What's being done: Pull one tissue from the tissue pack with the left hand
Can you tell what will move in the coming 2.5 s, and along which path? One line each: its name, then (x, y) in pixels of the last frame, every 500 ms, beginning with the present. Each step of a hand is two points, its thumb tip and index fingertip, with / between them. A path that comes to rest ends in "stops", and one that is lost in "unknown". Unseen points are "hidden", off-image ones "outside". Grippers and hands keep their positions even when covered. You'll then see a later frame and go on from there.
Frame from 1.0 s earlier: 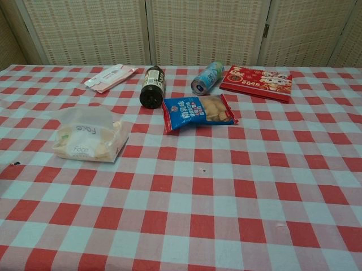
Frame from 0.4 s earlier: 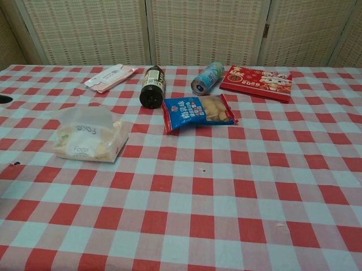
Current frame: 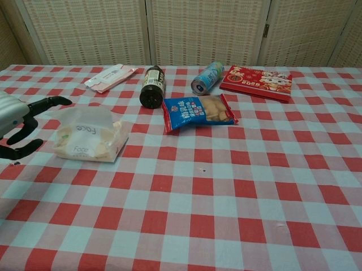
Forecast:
white tissue: (84, 117) (84, 117) (81, 116) (61, 103) (2, 138) (8, 167)
left robot hand: (42, 141)/(72, 103) (80, 134)/(101, 106) (80, 116)/(88, 104) (25, 77)/(32, 79) outside outside

